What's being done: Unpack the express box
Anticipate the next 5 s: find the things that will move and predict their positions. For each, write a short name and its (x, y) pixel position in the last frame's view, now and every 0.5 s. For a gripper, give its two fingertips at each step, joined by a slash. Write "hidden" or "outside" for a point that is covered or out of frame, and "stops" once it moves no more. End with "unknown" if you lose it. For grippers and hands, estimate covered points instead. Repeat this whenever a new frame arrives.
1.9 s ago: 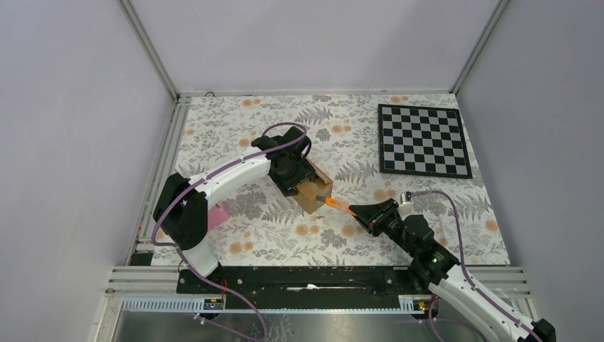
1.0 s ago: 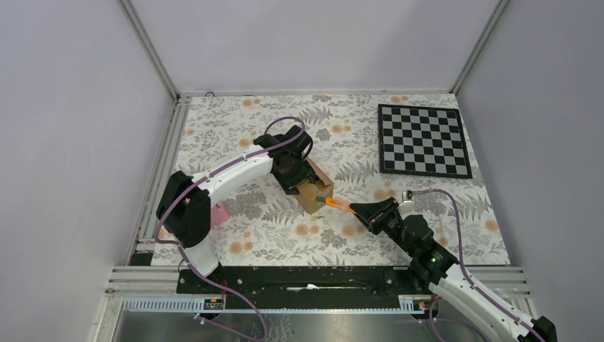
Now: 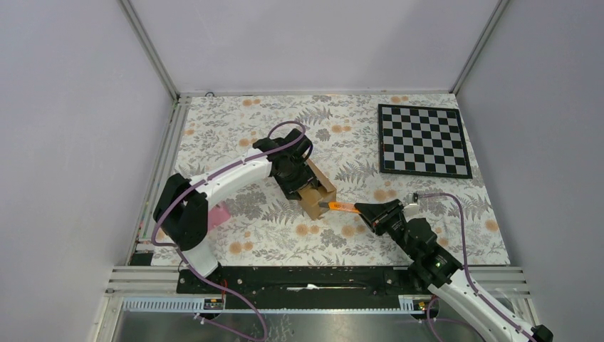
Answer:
brown cardboard box: (311, 188) (312, 189) (310, 192) (308, 195) (306, 195) (303, 191) stops
orange utility knife: (343, 207) (345, 207) (346, 207) (351, 205) (350, 204) (349, 203) (347, 203) (345, 202) (357, 199) (356, 199) (361, 205)
robot's left gripper: (302, 198)/(315, 189) (302, 200)/(315, 191) (301, 203)/(314, 194) (298, 206)/(311, 197) (296, 208)/(308, 198) (294, 205)/(305, 195) (289, 196)/(305, 182) (267, 183)/(289, 167) (268, 183)/(291, 171) (272, 183)/(294, 172) (273, 183)/(296, 172)
robot's right gripper: (356, 204)/(356, 206) (358, 203)/(358, 205) (359, 202)/(360, 205) (364, 199)/(364, 202) (361, 199)/(361, 202) (361, 198)/(361, 200) (359, 198)/(360, 200) (357, 196)/(358, 198) (370, 188)/(373, 189) (355, 185)/(361, 185) (337, 173)/(364, 172)

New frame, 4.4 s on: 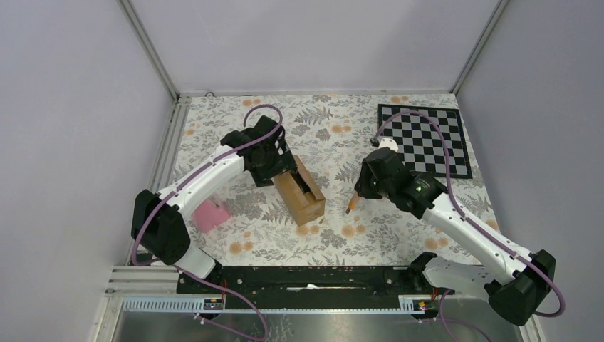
orange utility knife: (356, 198) (360, 205) (362, 209) (362, 208) (362, 208) (362, 208) (362, 208) (362, 208) hidden hidden hidden
robot's left gripper: (271, 183)/(294, 171) (273, 183)/(296, 172) (274, 182)/(297, 171) (276, 182)/(296, 172) (275, 184)/(292, 175) (276, 177)/(281, 174) (276, 176)/(276, 175) (277, 173)/(277, 173) stops
robot's right gripper: (357, 186)/(361, 187) (339, 175)/(366, 174) (306, 182)/(332, 173) (305, 185)/(321, 178) (313, 179)/(313, 179) (317, 179)/(317, 179) (322, 178)/(322, 178) (325, 177)/(332, 177) (295, 174)/(316, 164) (278, 204)/(297, 185) (283, 200)/(295, 189)

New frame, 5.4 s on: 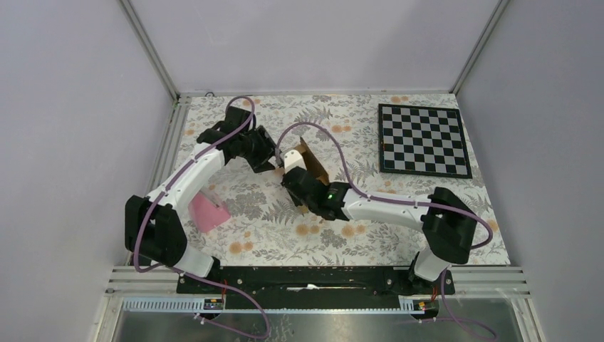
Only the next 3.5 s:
brown cardboard box: (306, 175) (312, 143) (292, 124) (296, 138) (300, 152) (308, 154) (311, 162) (314, 170)
robot's left gripper: (274, 166)/(285, 156) (239, 150)/(255, 128) (262, 182)/(271, 159) (272, 180)/(279, 158) (263, 180)/(274, 158) (242, 162)/(260, 141) (247, 160)/(269, 144) (248, 159)/(271, 146)
robot's right gripper: (295, 187)/(295, 187) (313, 143)/(313, 143) (308, 123)/(308, 123) (323, 156)/(323, 156) (319, 156)/(319, 156) (319, 149)/(319, 149) (312, 174)/(312, 174) (297, 172)/(323, 167)

